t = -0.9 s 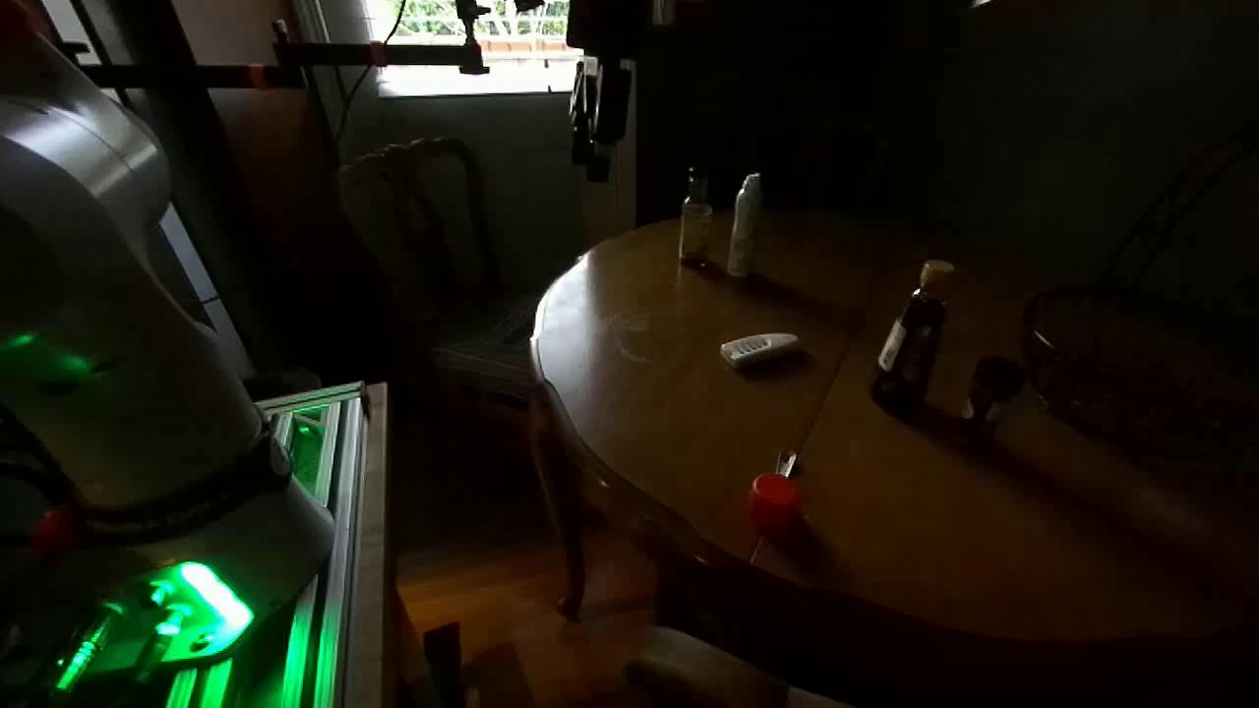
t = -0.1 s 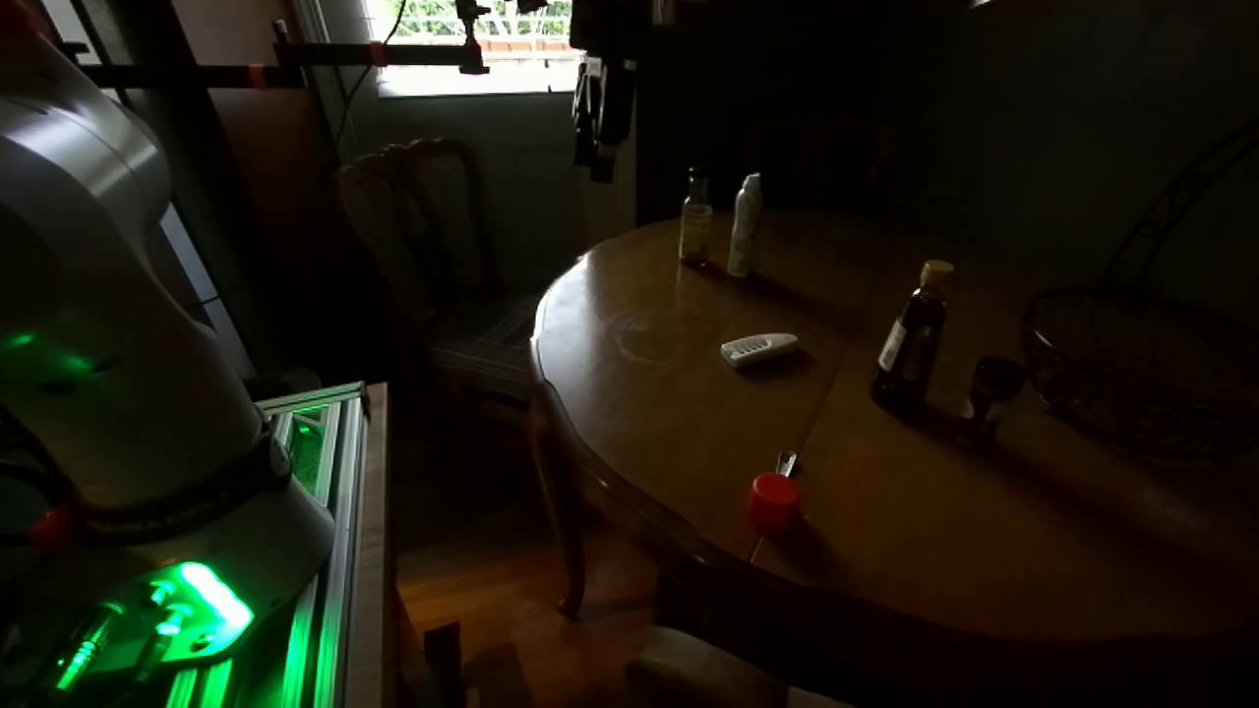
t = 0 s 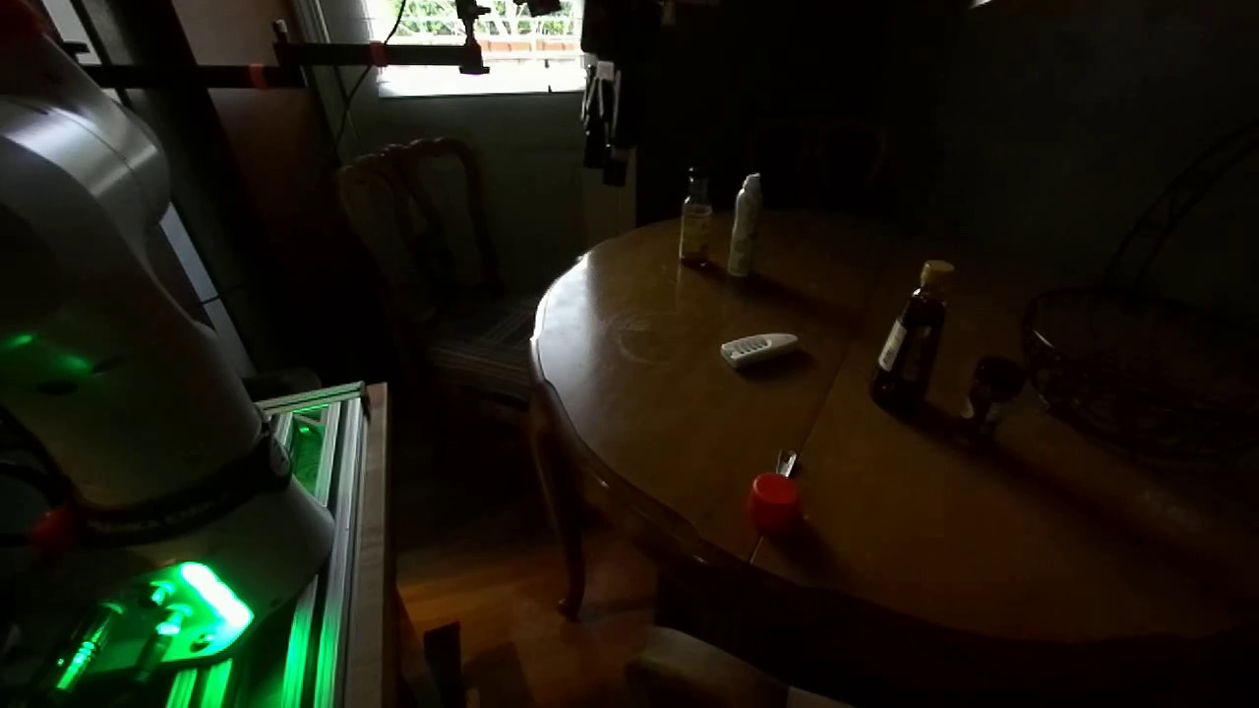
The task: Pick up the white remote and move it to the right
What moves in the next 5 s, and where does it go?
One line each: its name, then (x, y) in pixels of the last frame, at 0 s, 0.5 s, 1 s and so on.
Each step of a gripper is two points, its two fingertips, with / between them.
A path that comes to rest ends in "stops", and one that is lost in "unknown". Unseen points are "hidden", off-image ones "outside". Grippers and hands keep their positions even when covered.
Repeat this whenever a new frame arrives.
white remote: (759, 350) (759, 350) (759, 350) (759, 350) (759, 350) (759, 350) (759, 350) (759, 350) (759, 350) (761, 345) (788, 299)
black robot gripper: (592, 167)/(616, 185) (664, 198)/(695, 223) (701, 239)/(739, 265) (710, 258)/(750, 283) (702, 259)/(741, 285) (669, 265)/(703, 291) (697, 288)/(732, 317) (722, 312)/(754, 343) (740, 329)/(765, 356) (754, 334)/(772, 354) (784, 290)/(801, 305)

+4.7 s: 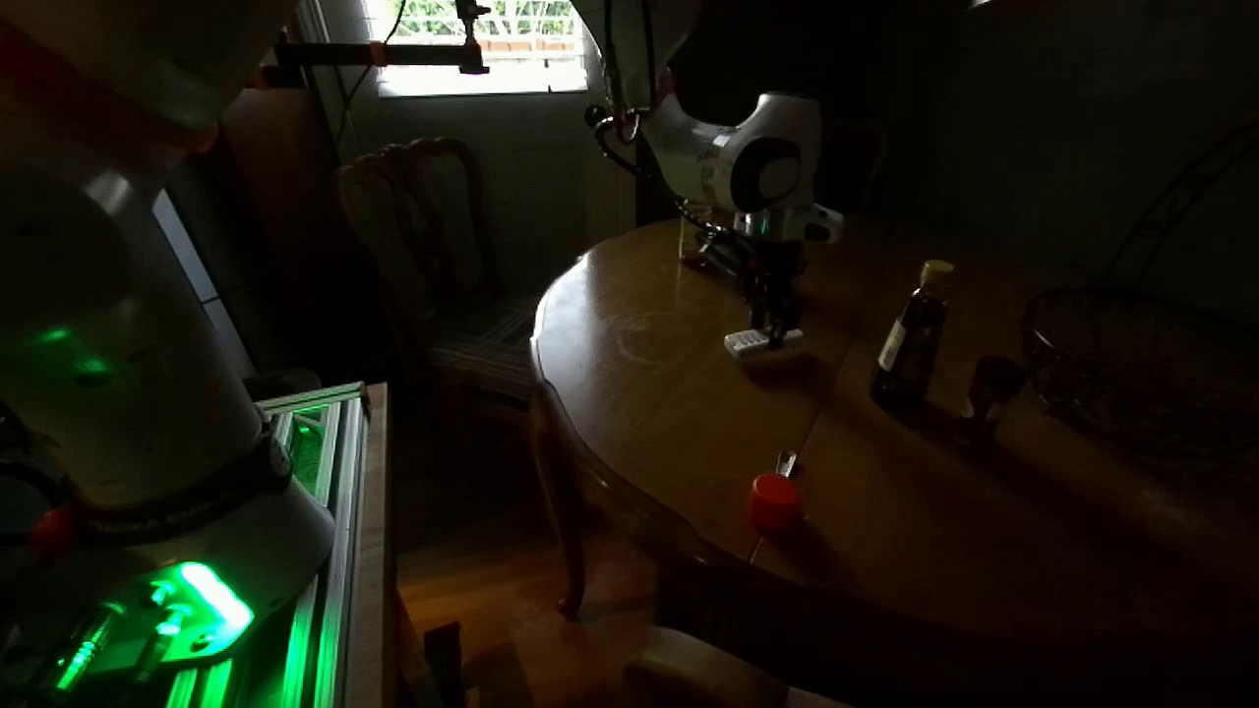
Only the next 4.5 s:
white remote: (763, 340) (809, 262) (893, 230) (949, 239) (986, 284) (1022, 344) (1023, 433) (1033, 487) (1050, 526) (1048, 537)
black robot gripper: (759, 332)/(775, 348) (805, 253)/(824, 267) (891, 219)/(912, 233) (947, 226)/(970, 241) (983, 271)/(1007, 288) (1018, 332)/(1043, 351) (1021, 422)/(1042, 446) (1030, 476)/(1048, 505) (1045, 514)/(1061, 547) (1058, 461)/(1091, 511)

